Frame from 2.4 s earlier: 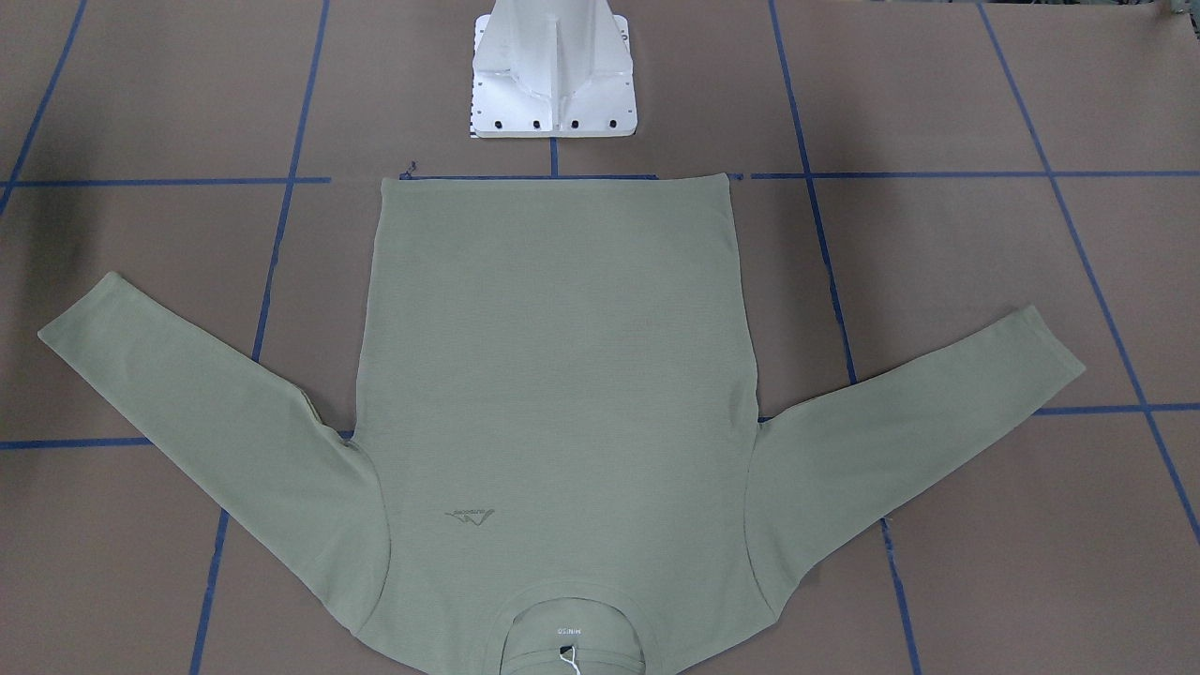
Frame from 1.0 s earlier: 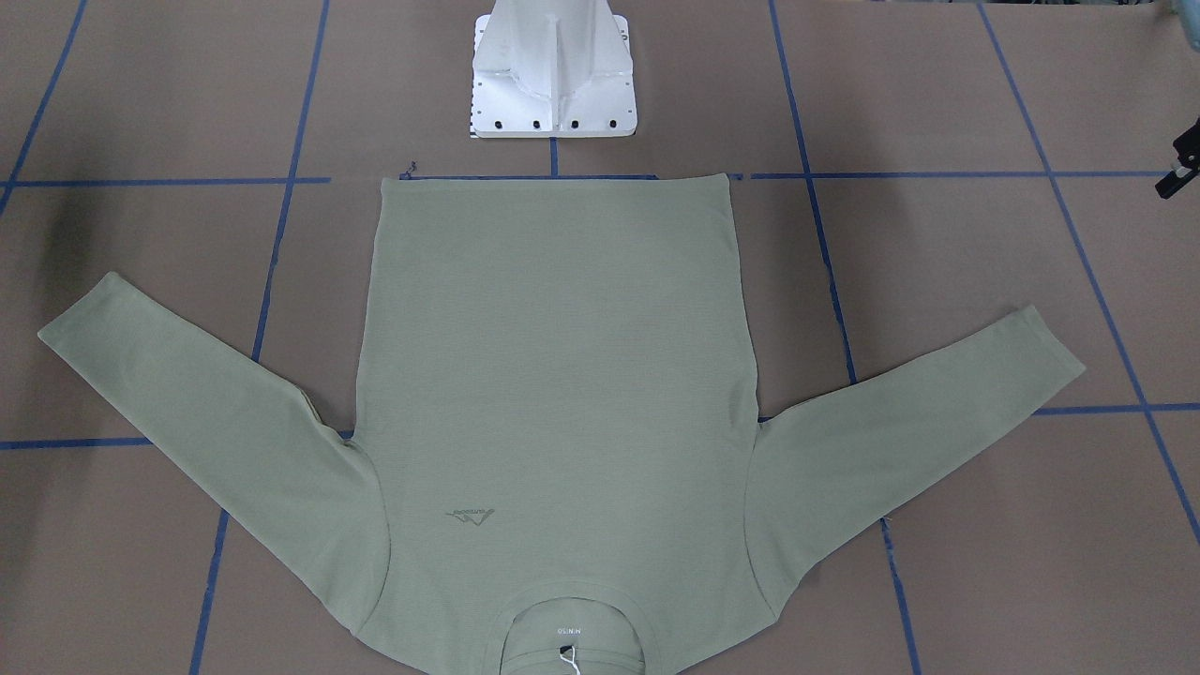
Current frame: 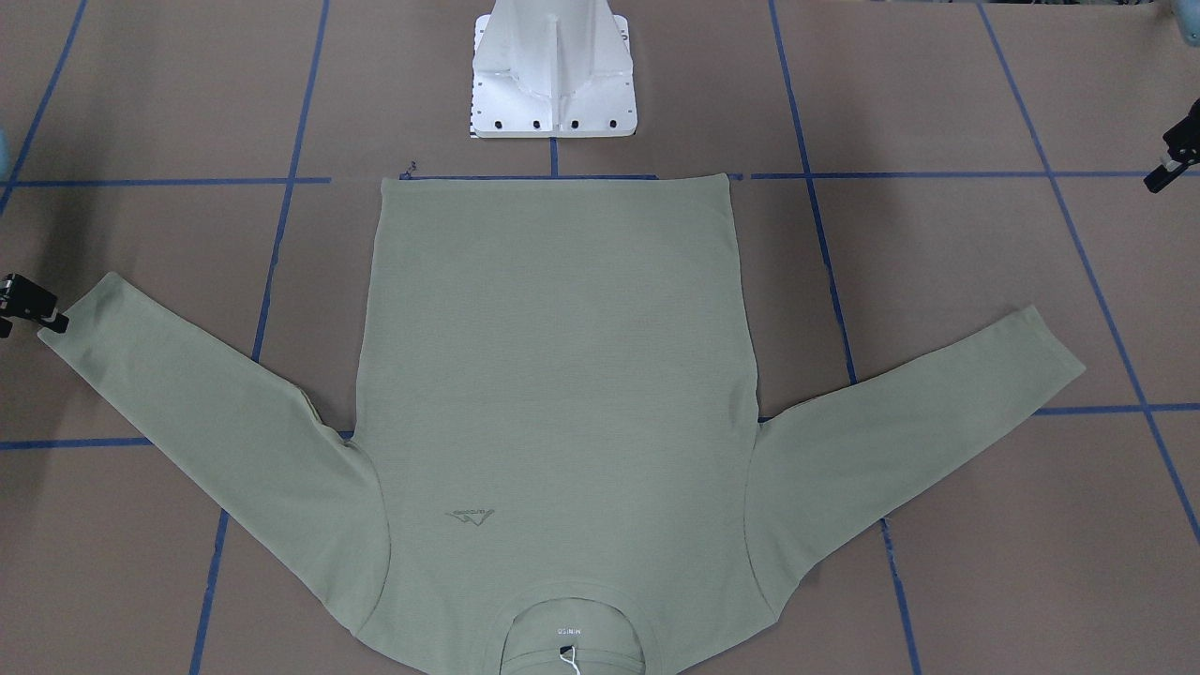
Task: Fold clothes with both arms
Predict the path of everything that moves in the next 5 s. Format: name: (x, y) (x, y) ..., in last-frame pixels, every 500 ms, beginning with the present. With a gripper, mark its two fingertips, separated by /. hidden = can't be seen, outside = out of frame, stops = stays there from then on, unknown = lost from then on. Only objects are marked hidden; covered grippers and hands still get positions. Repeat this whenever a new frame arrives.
green long-sleeved shirt: (559, 441) (559, 441) (559, 441) (559, 441) (559, 441) (561, 441) (575, 441) (588, 441) (600, 441) stops
robot's right gripper: (66, 330)/(15, 334) (62, 332)/(18, 334) (65, 330)/(23, 332) (71, 331)/(31, 333) (65, 332)/(41, 333) (59, 330)/(57, 330) (104, 318)/(103, 318) (285, 303)/(284, 303) (541, 252)/(539, 253) (688, 286)/(686, 287) (733, 323)/(719, 325)

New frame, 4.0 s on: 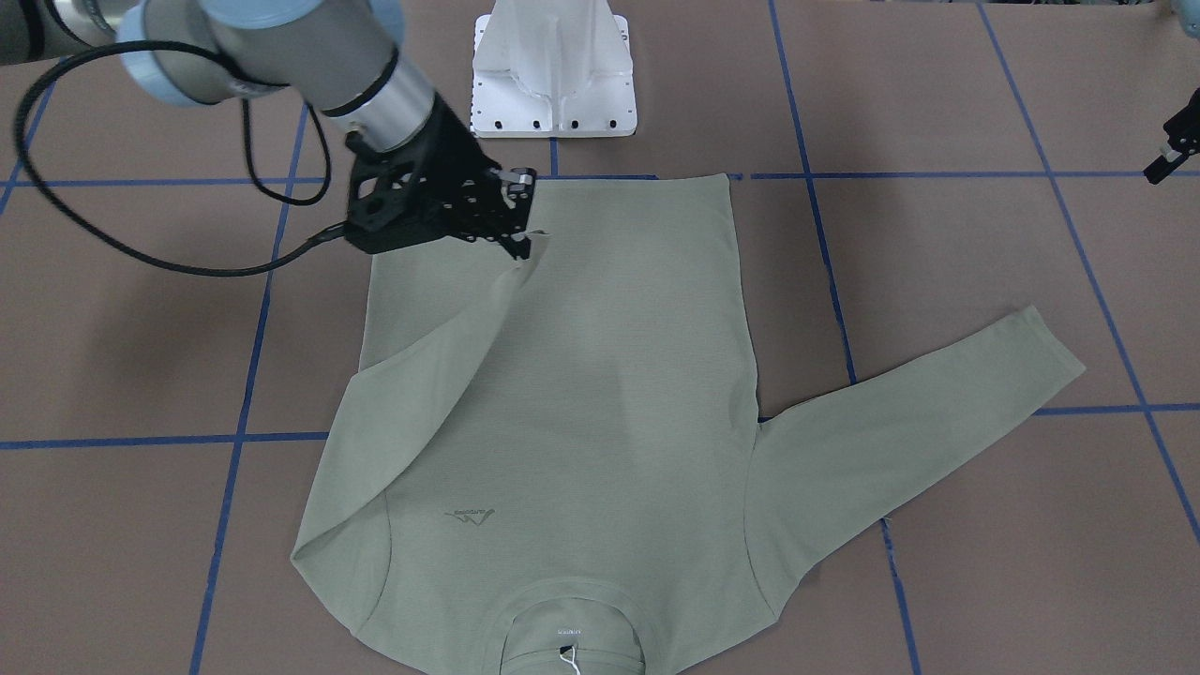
robot's left gripper: outside/(1150, 181) outside/(1150, 181) outside/(1150, 185) outside/(1149, 230) (1192, 309)/(1128, 288) (1140, 352)/(1079, 338) (1096, 368)/(1042, 357) (1087, 370)/(1040, 361) (1077, 369)/(1046, 363) (1052, 368)/(1050, 368) (994, 334)/(992, 334)
robot's right gripper: (522, 254)/(520, 255) (680, 280)/(678, 281) (728, 322)/(718, 324) (764, 319)/(702, 322) (601, 345)/(529, 343) (421, 374)/(354, 373) (336, 368)/(269, 369) (328, 361)/(262, 364) (328, 357)/(261, 361) (327, 356)/(261, 359) (253, 357)/(188, 361)

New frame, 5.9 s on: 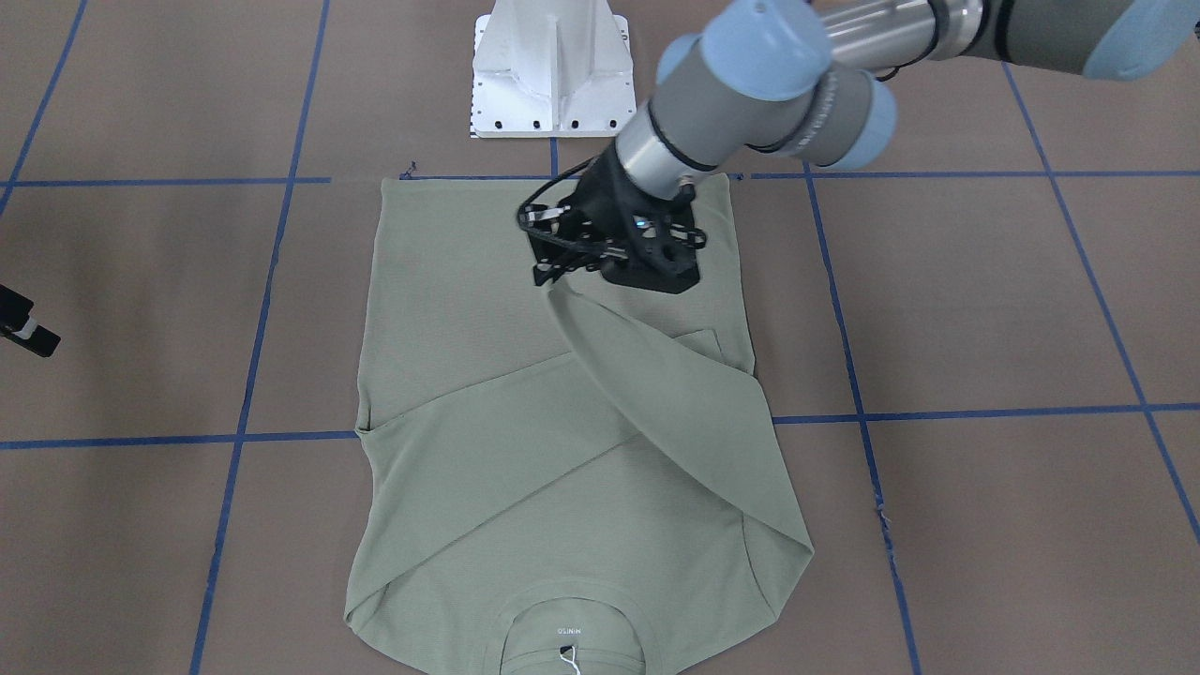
robot's left gripper: (547, 281)/(544, 281) (420, 328)/(416, 327) (427, 323)/(381, 316) (527, 293)/(466, 279) (634, 288)/(578, 272) (678, 275)/(620, 261) (674, 269)/(618, 252) (683, 269)/(628, 251) (688, 267)/(634, 249) stops
robot's right gripper: (53, 350)/outside (45, 349)/outside (54, 352)/outside (217, 314)/(154, 314) (374, 239)/(318, 236) (413, 211)/(367, 199) (419, 195)/(376, 181) (414, 196)/(374, 182) (410, 198)/(374, 186) (395, 197)/(389, 195) (395, 191)/(394, 190)

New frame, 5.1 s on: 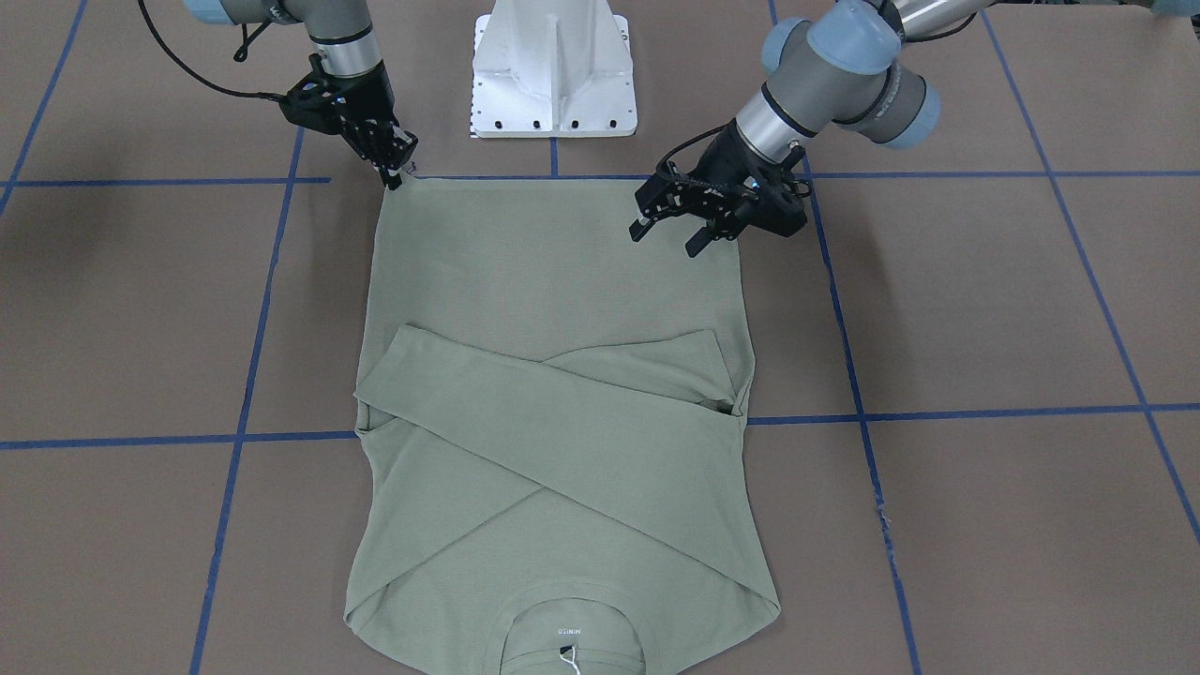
green long-sleeved shirt: (561, 437) (561, 437) (561, 437) (561, 437) (561, 437) (561, 437) (557, 417) (552, 393) (549, 366) (550, 396) (551, 423)
robot's left gripper: (683, 254)/(632, 239) (704, 202)/(657, 200) (722, 189)/(677, 194) (731, 190)/(688, 198) (736, 188)/(695, 199) (717, 193)/(709, 196) (704, 174)/(702, 175) (704, 131)/(703, 131) (690, 93)/(689, 93) (692, 121)/(690, 121) (710, 246)/(708, 246)
robot's right gripper: (395, 189)/(393, 189) (394, 183)/(392, 183) (396, 183)/(394, 182) (397, 182)/(395, 181) (397, 182)/(395, 181) (397, 181)/(395, 180) (390, 168)/(389, 168) (388, 134)/(386, 133) (380, 112)/(378, 112) (393, 144)/(391, 143) (382, 257)/(379, 257)

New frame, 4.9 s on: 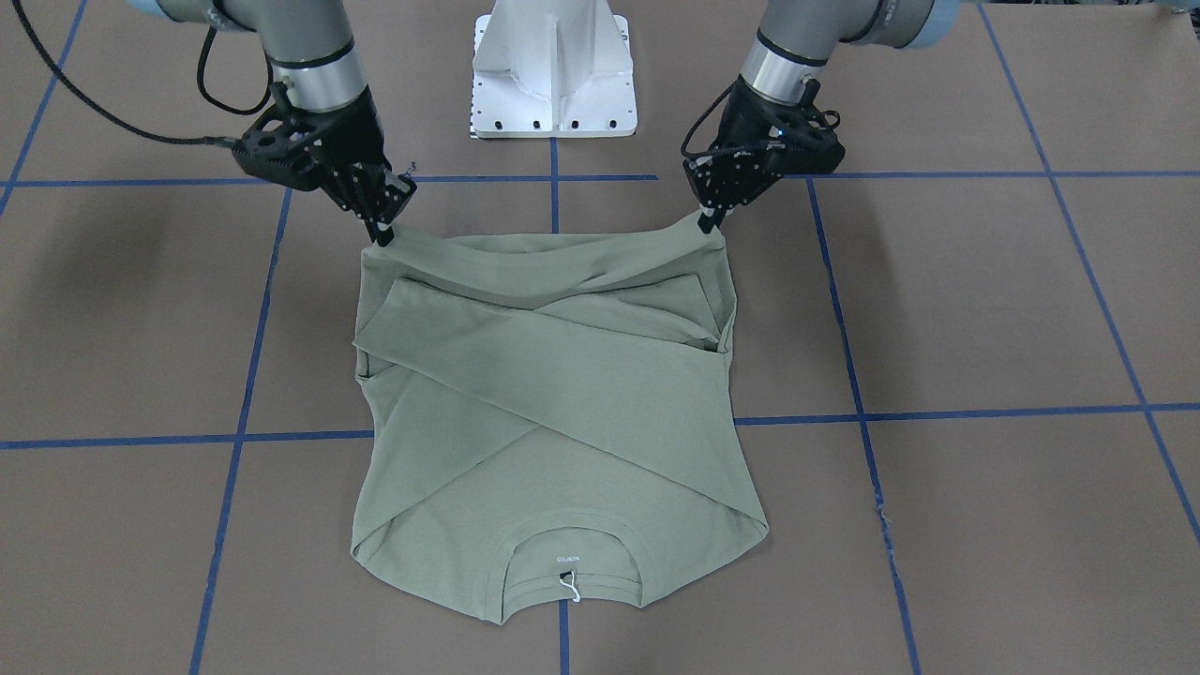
green long-sleeved shirt: (551, 422) (553, 434) (554, 446) stops
robot's left gripper: (705, 231)/(703, 232) (745, 362)/(743, 363) (752, 446)/(749, 446) (761, 475)/(759, 475) (772, 488)/(769, 489) (790, 490)/(769, 496) (799, 476)/(778, 480) (810, 471)/(789, 475) (810, 469)/(790, 474) (809, 470)/(788, 475) (800, 466)/(779, 470)
robot's right gripper: (386, 242)/(384, 241) (340, 387)/(338, 386) (334, 479)/(331, 477) (332, 526)/(330, 525) (336, 537)/(331, 534) (356, 537)/(321, 519) (347, 411)/(309, 393) (373, 365)/(334, 344) (372, 366)/(335, 344) (371, 359)/(353, 346) (364, 329)/(363, 328)

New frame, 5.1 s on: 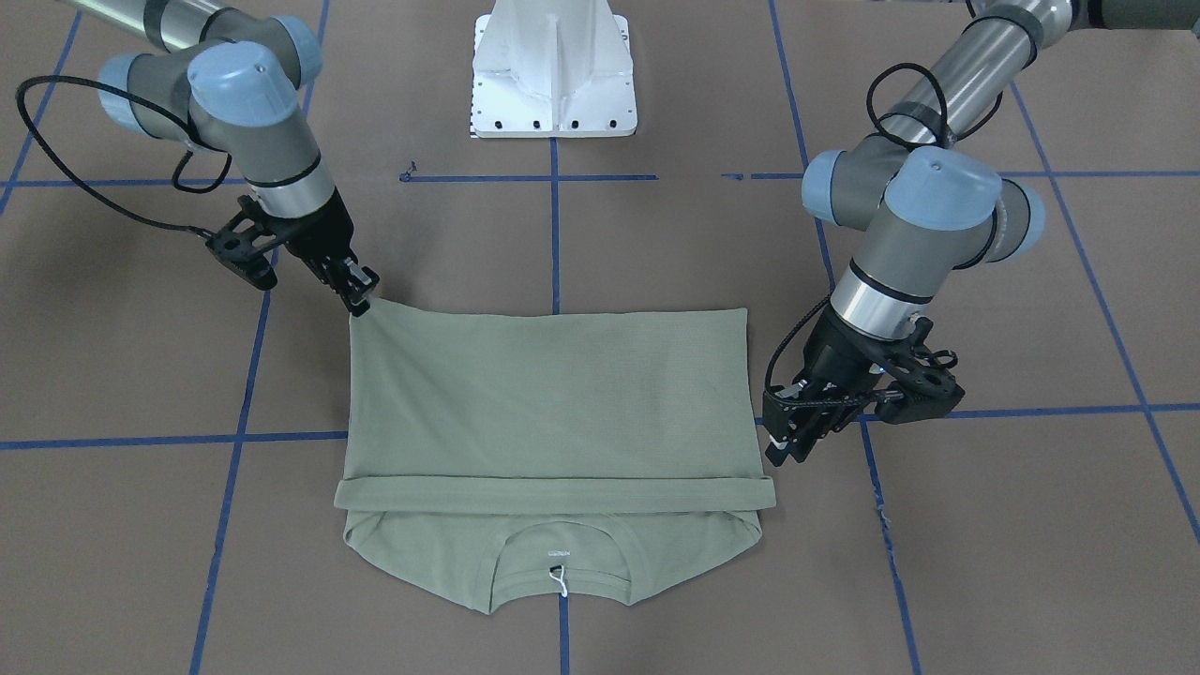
green long-sleeved shirt: (551, 452) (493, 371) (435, 291) (420, 270) (420, 270) (420, 270) (420, 270) (437, 292) (472, 335) (506, 379) (527, 405)
robot's left gripper: (793, 459)/(772, 463) (737, 394)/(716, 395) (684, 323)/(660, 323) (639, 251)/(612, 256) (631, 238)/(599, 248) (634, 250)/(603, 261) (634, 262)/(609, 271) (642, 299)/(641, 300) (703, 425)/(701, 425) (688, 552)/(686, 553) (690, 593)/(687, 594)
robot's right gripper: (361, 314)/(360, 313) (333, 166)/(332, 165) (354, 65)/(340, 58) (370, 103)/(325, 79) (343, 203)/(301, 177) (342, 221)/(300, 195) (343, 221)/(301, 195) (344, 219)/(302, 193) (357, 220)/(314, 196) (368, 230)/(324, 208) (392, 240)/(347, 219)

